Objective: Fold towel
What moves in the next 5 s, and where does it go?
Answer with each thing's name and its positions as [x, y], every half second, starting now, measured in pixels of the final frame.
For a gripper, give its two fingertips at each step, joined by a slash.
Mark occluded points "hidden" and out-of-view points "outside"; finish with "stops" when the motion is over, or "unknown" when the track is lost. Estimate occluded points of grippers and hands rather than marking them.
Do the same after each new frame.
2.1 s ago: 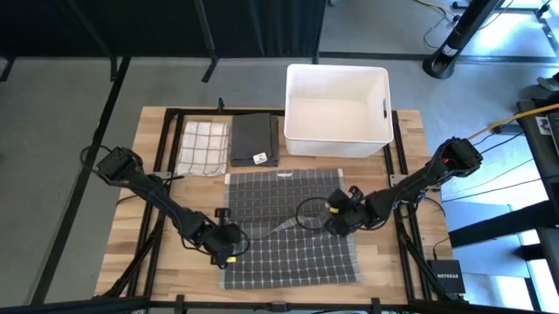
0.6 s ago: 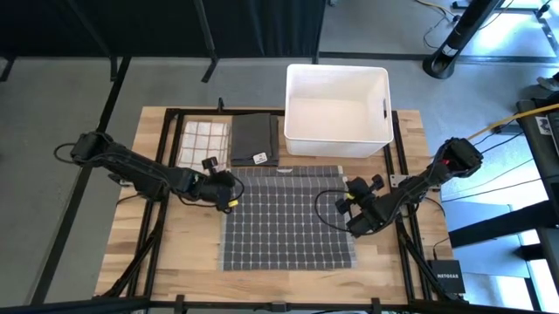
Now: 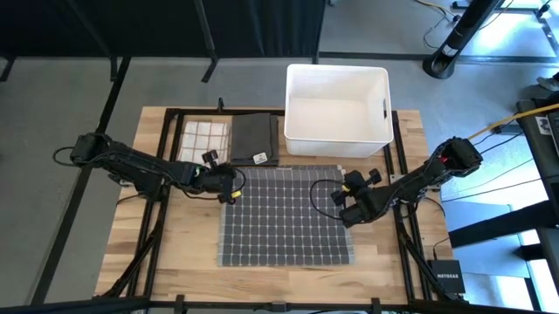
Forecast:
grey checked towel: [285, 216] [285, 216] [285, 216] [282, 241] [279, 248] stops
robot's left gripper: [232, 171]/[232, 171] [230, 172]/[233, 179] [226, 211]/[228, 219] [218, 234]/[219, 241] [229, 225]/[229, 234] [221, 195]/[223, 203] [220, 199]/[223, 205] [219, 194]/[223, 201] [219, 198]/[222, 204] [226, 204]/[227, 211] [223, 201]/[225, 208]
robot's right gripper: [345, 175]/[345, 175] [346, 183]/[352, 178] [315, 208]/[320, 202] [317, 242]/[321, 235] [304, 243]/[306, 236] [291, 208]/[295, 200] stops

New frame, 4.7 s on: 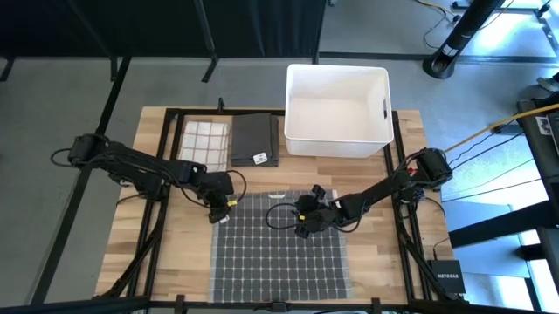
robot's left gripper: [227, 207]/[228, 213] [225, 197]/[227, 204] [219, 200]/[221, 206] stops
robot's right gripper: [291, 211]/[295, 203] [291, 211]/[295, 203] [291, 211]/[295, 204] [291, 211]/[295, 204] [291, 212]/[295, 204] [295, 211]/[298, 203] [330, 199]/[333, 191] [336, 204]/[341, 201] [332, 205]/[337, 202] stops

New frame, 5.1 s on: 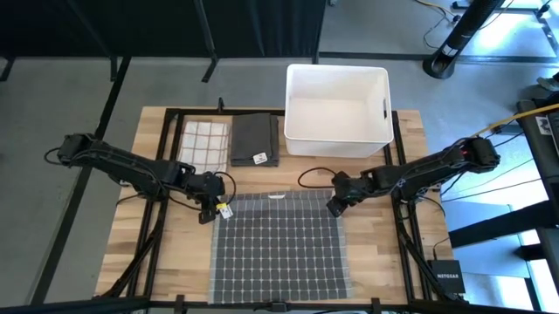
grey checked towel: [279, 248] [279, 248] [279, 248] [279, 248] [276, 235] [276, 225] [276, 220] [275, 222] [272, 226] stops
robot's left gripper: [222, 205]/[222, 206] [222, 205]/[222, 206] [221, 205]/[222, 206] [220, 201]/[220, 202] [214, 186]/[214, 187] [213, 174]/[214, 175] [213, 171]/[215, 175] [225, 198]/[227, 204] [214, 217]/[216, 223] [215, 222]/[215, 229] [216, 219]/[216, 230]
robot's right gripper: [330, 205]/[335, 201] [328, 209]/[332, 205] [331, 204]/[335, 200] [332, 198]/[332, 198] [334, 185]/[334, 185] [333, 174]/[334, 174] [332, 172]/[337, 167] [319, 195]/[325, 186] [316, 222]/[320, 212] [310, 234]/[313, 224] [306, 230]/[309, 219]

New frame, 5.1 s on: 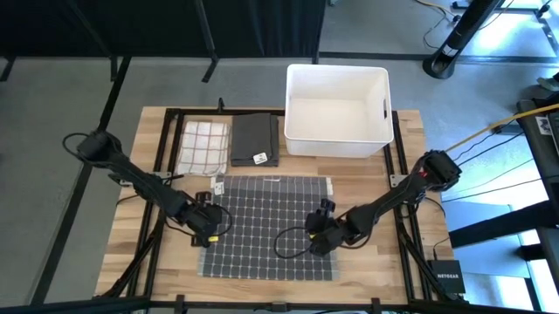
grey checked towel: [269, 229] [269, 229] [269, 229] [269, 228] [270, 228] [270, 228] [270, 228] [270, 228] [270, 227] [269, 222] [270, 204]
robot's left gripper: [214, 218]/[214, 229] [212, 217]/[211, 228] [211, 217]/[211, 227] [211, 217]/[210, 227] [214, 220]/[213, 229] [213, 219]/[212, 229] [211, 219]/[210, 229] [211, 221]/[210, 226] [210, 222]/[210, 223] [213, 218]/[213, 218] [212, 195]/[212, 195]
robot's right gripper: [305, 231]/[308, 220] [316, 231]/[318, 220] [325, 235]/[325, 224] [332, 233]/[332, 222] [329, 233]/[330, 222] [325, 232]/[325, 221] [327, 232]/[327, 222] [327, 230]/[327, 225] [327, 226]/[327, 225] [324, 222]/[324, 222] [329, 202]/[329, 202]

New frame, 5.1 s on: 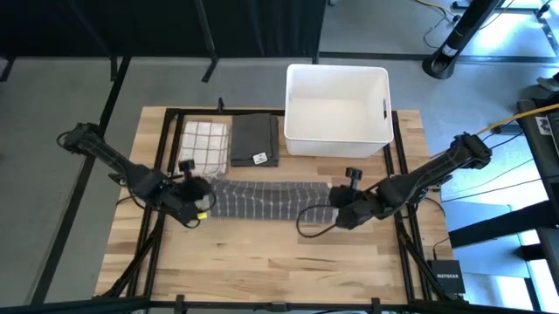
grey checked towel: [270, 200] [271, 191] [270, 219] [270, 239] [270, 217] [267, 211] [267, 211] [265, 211] [262, 211] [259, 211] [253, 212]
robot's left gripper: [212, 187]/[212, 187] [208, 164]/[208, 164] [205, 216]/[205, 216] [206, 216]/[206, 216] [209, 203]/[209, 203] [204, 202]/[205, 211] [252, 201]/[251, 212] [276, 201]/[275, 211] stops
robot's right gripper: [330, 196]/[331, 195] [336, 173]/[336, 173] [332, 227]/[332, 227] [335, 220]/[336, 220] [330, 210]/[331, 207] [331, 209]/[335, 201] [325, 212]/[331, 206] [328, 210]/[334, 207] [324, 207]/[330, 206] [315, 204]/[321, 202] [310, 202]/[316, 200]

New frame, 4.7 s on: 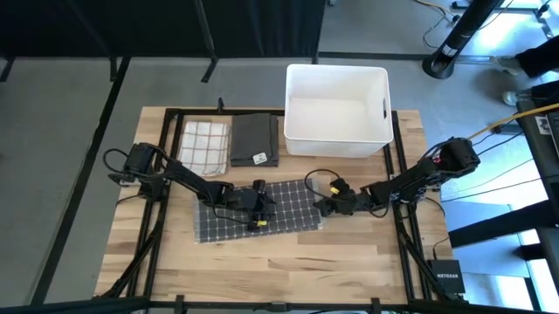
grey checked towel: [258, 211] [250, 212] [252, 212] [259, 210] [267, 207] [256, 208] [248, 209] [250, 211] [250, 212] [251, 217] [252, 222]
robot's left gripper: [277, 205]/[276, 215] [275, 205]/[274, 214] [275, 205]/[273, 214] [275, 209]/[274, 218] [274, 203]/[274, 212] [275, 201]/[275, 210] [243, 208]/[243, 217] [250, 215]/[250, 224] [249, 213]/[249, 222] [221, 221]/[222, 230] [229, 222]/[230, 230]
robot's right gripper: [316, 204]/[322, 202] [306, 202]/[312, 199] [306, 199]/[307, 199] [316, 196]/[317, 196] [314, 190]/[314, 190] [285, 192]/[285, 192] [284, 192]/[284, 192] [262, 200]/[263, 199] [251, 206]/[252, 205] [249, 214]/[249, 214] [233, 225]/[234, 225]

